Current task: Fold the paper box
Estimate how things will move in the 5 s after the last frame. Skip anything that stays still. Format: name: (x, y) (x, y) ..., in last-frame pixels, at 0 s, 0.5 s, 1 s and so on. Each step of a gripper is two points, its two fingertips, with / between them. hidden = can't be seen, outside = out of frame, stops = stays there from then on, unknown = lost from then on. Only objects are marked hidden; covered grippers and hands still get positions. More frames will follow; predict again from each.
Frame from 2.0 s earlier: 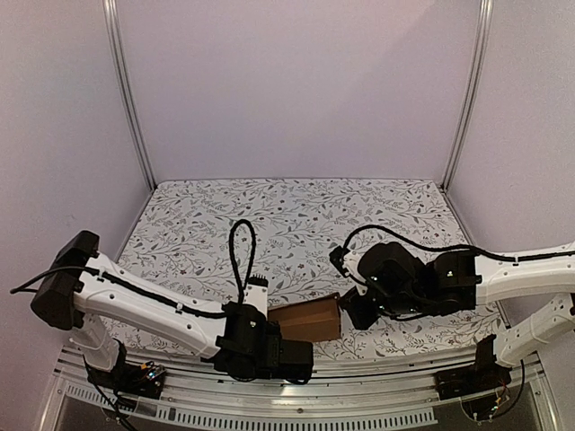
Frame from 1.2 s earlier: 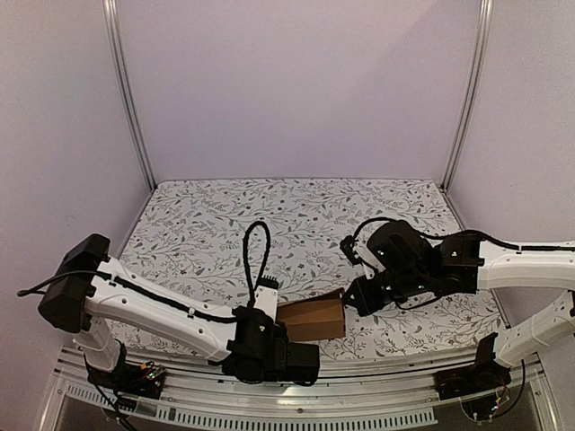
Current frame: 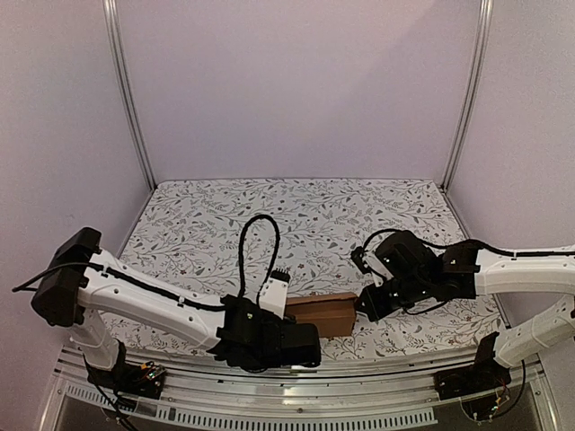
robot's left gripper: (272, 314)/(272, 314) (275, 314)/(275, 314) (279, 315)/(279, 315) (279, 315)/(279, 315) (276, 315)/(276, 315) (275, 315)/(275, 315) (273, 315)/(273, 315) (273, 315)/(273, 315) (263, 314)/(273, 317) (256, 314)/(272, 317) (265, 313)/(281, 316)
robot's right gripper: (355, 308)/(355, 308) (355, 304)/(358, 303) (352, 301)/(367, 293) (365, 313)/(384, 297) (361, 320)/(372, 304) (364, 309)/(375, 294) (360, 302)/(368, 291) (360, 296)/(361, 295) (360, 293)/(360, 292) (360, 294)/(360, 294) (358, 300)/(358, 299)

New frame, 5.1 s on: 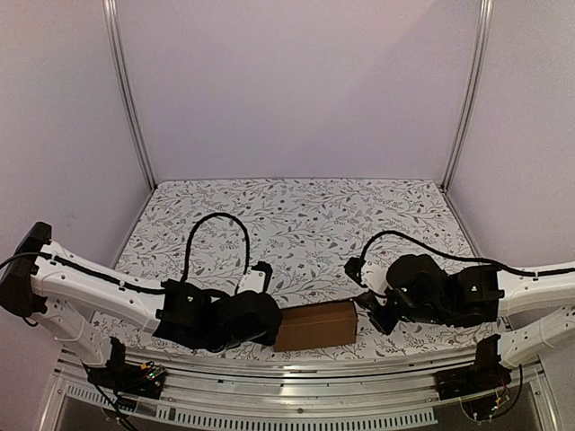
robot's left gripper: (267, 313)/(281, 316) (268, 311)/(274, 312) (269, 310)/(270, 310) (267, 309)/(267, 309) (264, 310)/(264, 310) (263, 311)/(263, 311) (262, 313)/(262, 313) (261, 317)/(261, 317) (265, 319)/(265, 319) (271, 319)/(271, 319) (273, 319)/(274, 319)
robot's right gripper: (357, 300)/(358, 300) (356, 302)/(356, 301) (356, 297)/(356, 297) (357, 306)/(370, 291) (354, 322)/(365, 307) (353, 318)/(357, 313) (353, 315)/(353, 314) (350, 314)/(350, 314) (350, 308)/(351, 308) (354, 306)/(355, 306) (356, 309)/(356, 309)

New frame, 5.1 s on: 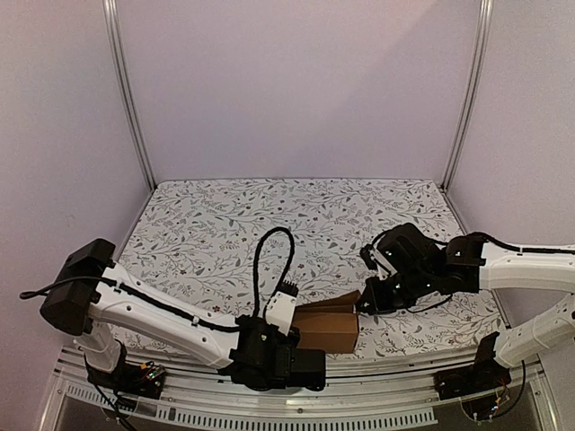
brown cardboard box: (319, 326) (320, 327) (321, 329) (321, 330) (321, 332) (321, 333) (322, 336) (322, 338) (320, 337) (318, 336) (311, 334)
robot's right gripper: (356, 308)/(356, 308) (358, 312)/(358, 312) (360, 317)/(360, 316) (359, 321)/(360, 321) (359, 323)/(359, 323) (356, 326)/(356, 326) (359, 331)/(359, 331) (361, 335)/(361, 335) (361, 335)/(362, 335) (356, 330)/(357, 330) (346, 320)/(347, 320)

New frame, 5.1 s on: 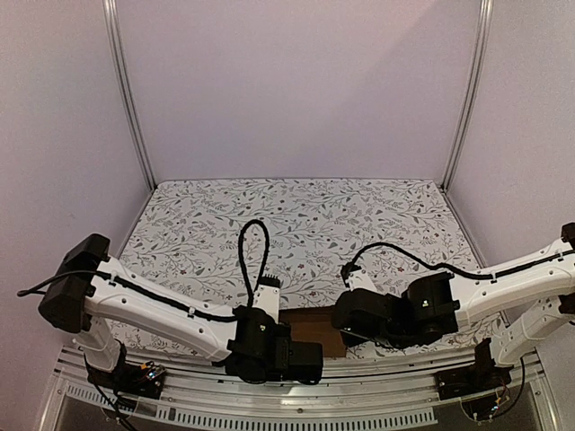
brown cardboard box: (309, 333) (309, 333) (307, 324) (304, 303) (305, 297) (306, 293) (306, 292) (306, 293) (307, 295) (307, 295) (308, 300)
robot's left gripper: (264, 319)/(264, 319) (263, 319)/(263, 319) (262, 316)/(262, 316) (260, 292)/(260, 292) (262, 283)/(262, 283) (266, 282)/(266, 282) (267, 282)/(267, 282) (267, 282)/(267, 282) (268, 282)/(268, 282) (262, 283)/(271, 283) (260, 297)/(277, 299)
robot's right gripper: (345, 319)/(346, 318) (346, 320)/(346, 320) (344, 317)/(345, 316) (338, 286)/(338, 286) (328, 277)/(335, 274) (332, 275)/(347, 267) (337, 234)/(338, 234) (335, 265)/(336, 265) (336, 274)/(336, 274) (336, 279)/(336, 279) (338, 280)/(338, 280)

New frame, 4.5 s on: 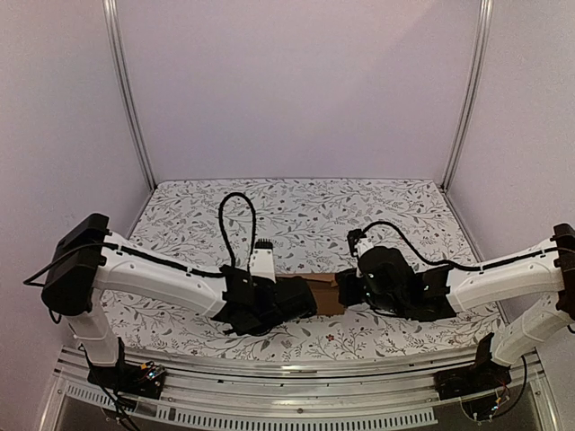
brown cardboard box: (307, 295) (308, 300) (309, 300) (310, 301) (311, 301) (313, 301) (313, 301) (314, 301) (312, 301) (308, 307) (305, 312)
robot's left gripper: (262, 283)/(271, 283) (260, 297)/(277, 299) (258, 308)/(274, 312) (283, 285)/(283, 285) (288, 303)/(288, 303) (290, 302)/(290, 302) (290, 302)/(290, 302) (289, 302)/(289, 302) (289, 302)/(289, 302) (280, 303)/(280, 303) (266, 295)/(266, 295)
robot's right gripper: (336, 279)/(336, 279) (338, 280)/(338, 280) (339, 281)/(339, 281) (341, 281)/(341, 281) (341, 282)/(341, 282) (342, 262)/(342, 262) (347, 283)/(347, 283) (353, 262)/(353, 262) (347, 276)/(347, 276) (352, 279)/(353, 279) (352, 280)/(353, 280)

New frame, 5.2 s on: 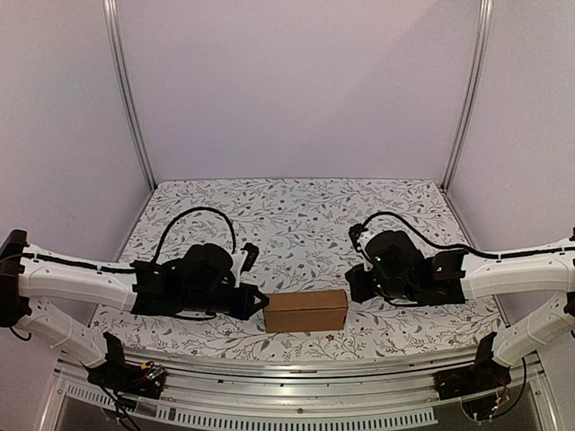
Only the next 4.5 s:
brown cardboard box: (305, 312) (312, 307) (312, 310) (309, 310) (305, 308) (299, 305) (290, 301) (291, 298) (297, 302) (300, 306)
robot's left gripper: (267, 301)/(267, 301) (276, 301)/(276, 301) (271, 298)/(273, 299) (264, 266)/(264, 266) (287, 274)/(287, 274) (295, 290)/(295, 290) (282, 291)/(282, 291) (281, 286)/(281, 286) (292, 282)/(292, 282) (273, 279)/(279, 280)
robot's right gripper: (347, 276)/(347, 276) (339, 288)/(340, 288) (341, 275)/(342, 274) (341, 296)/(341, 295) (333, 332)/(334, 332) (321, 308)/(321, 308) (302, 303)/(302, 303) (307, 301)/(308, 301) (320, 303)/(320, 303) (342, 299)/(351, 297)

